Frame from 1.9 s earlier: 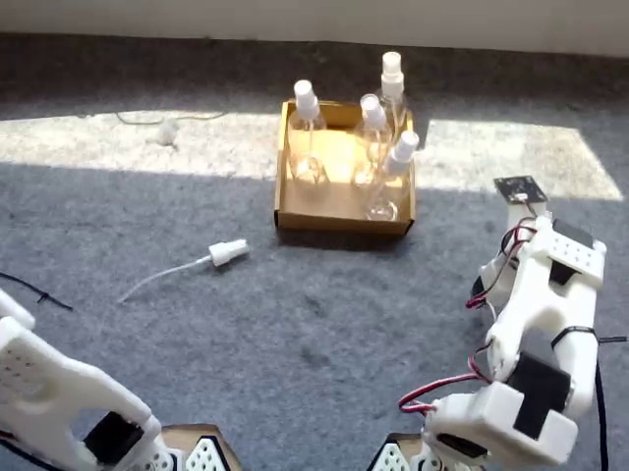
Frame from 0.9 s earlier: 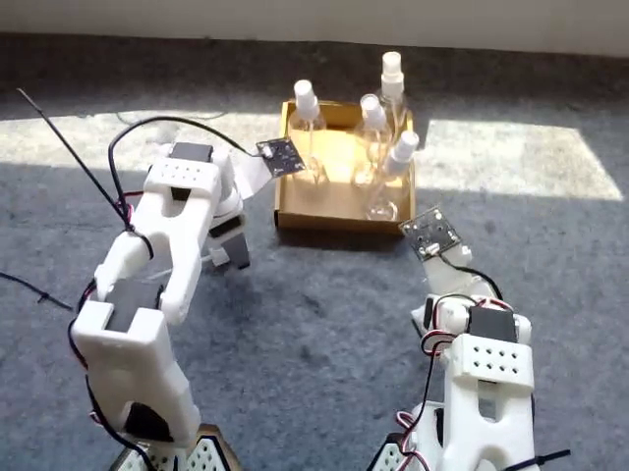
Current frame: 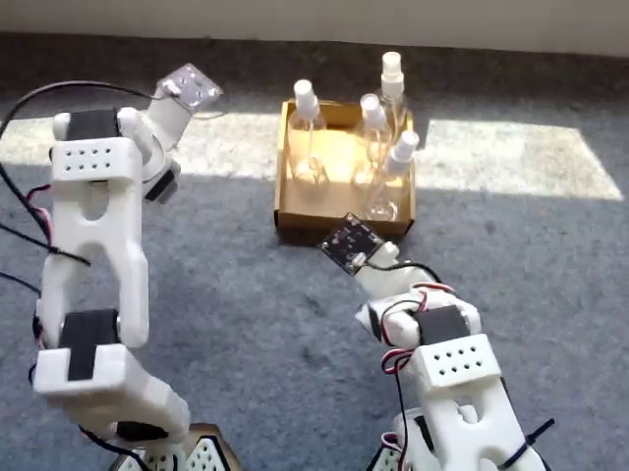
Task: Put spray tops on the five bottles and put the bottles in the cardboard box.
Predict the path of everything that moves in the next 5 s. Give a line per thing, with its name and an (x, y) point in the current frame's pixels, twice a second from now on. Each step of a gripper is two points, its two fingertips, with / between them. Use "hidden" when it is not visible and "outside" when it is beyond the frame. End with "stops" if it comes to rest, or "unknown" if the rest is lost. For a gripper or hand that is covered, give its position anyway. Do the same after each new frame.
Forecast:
white spray top with tube: hidden (151, 173) (229, 160) (319, 143) hidden hidden hidden hidden (314, 214) (299, 133) (289, 116)
clear plastic bottle: hidden (312, 256) (306, 273) (308, 275) (319, 274) (328, 272) (328, 271) (328, 269) (325, 252) (311, 175) (301, 156)
left gripper: (147, 192)/(162, 202) (147, 139)/(171, 145) (221, 115)/(263, 122) (320, 97)/(356, 114) (321, 152)/(354, 167) (319, 191)/(351, 205) (304, 164)/(340, 180) (289, 138)/(329, 155) (257, 131)/(298, 148) (158, 205)/(186, 210) (147, 232)/(171, 234)
right gripper: (362, 314)/(395, 288) (285, 262)/(320, 234) (267, 268)/(303, 235) (269, 272)/(306, 238) (285, 265)/(323, 236) (298, 260)/(337, 233) (297, 258)/(337, 232) (296, 256)/(337, 231) (293, 240)/(335, 216) (279, 164)/(322, 141) (270, 145)/(311, 124)

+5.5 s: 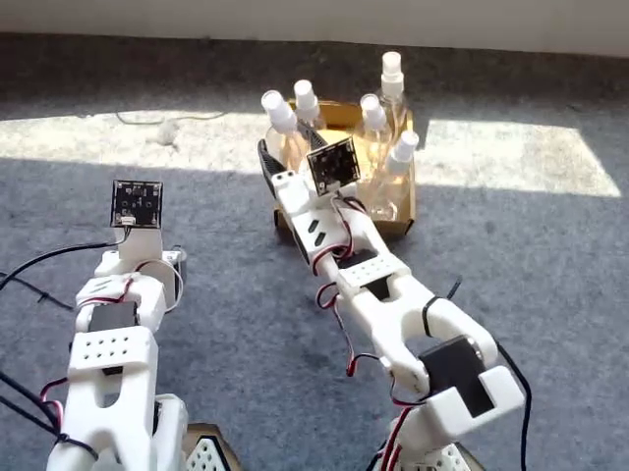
white spray top with tube: (281, 116) (288, 122) (294, 128) (302, 128) (305, 127) (309, 120) (307, 115) (305, 124) (304, 133) (305, 136) (308, 146)
clear plastic bottle: (292, 153) (297, 158) (303, 164) (308, 164) (310, 163) (313, 157) (309, 154) (308, 163) (308, 171) (309, 175) (309, 180)
right gripper: (261, 140)/(300, 120) (269, 148)/(307, 131) (277, 157)/(315, 142) (284, 158)/(322, 145) (287, 157)/(325, 144) (288, 147)/(328, 132) (281, 138)/(322, 126) (281, 147)/(320, 134) (280, 156)/(318, 143) (282, 159)/(320, 146) (285, 155)/(325, 141)

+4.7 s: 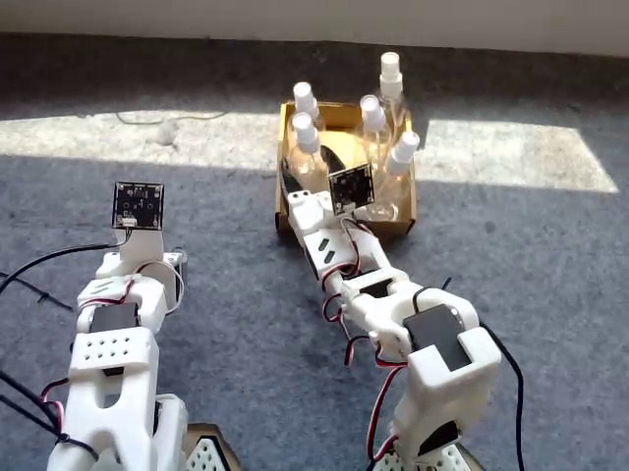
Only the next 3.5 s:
white spray top with tube: (307, 136) (309, 152) (310, 164) (308, 164) stops
clear plastic bottle: (310, 175) (308, 183) (307, 190) stops
left gripper: (160, 249)/(180, 249) (160, 249)/(180, 249) (160, 248)/(179, 248) (157, 245)/(177, 244) (154, 241)/(174, 239) (152, 238)/(172, 236) (154, 259)/(174, 256) (165, 329)/(184, 329)
right gripper: (284, 159)/(321, 145) (286, 153)/(328, 138) (290, 149)/(334, 134) (305, 156)/(339, 144) (321, 162)/(343, 154) (341, 178)/(355, 174) (378, 234)/(390, 233) (398, 285)/(410, 285)

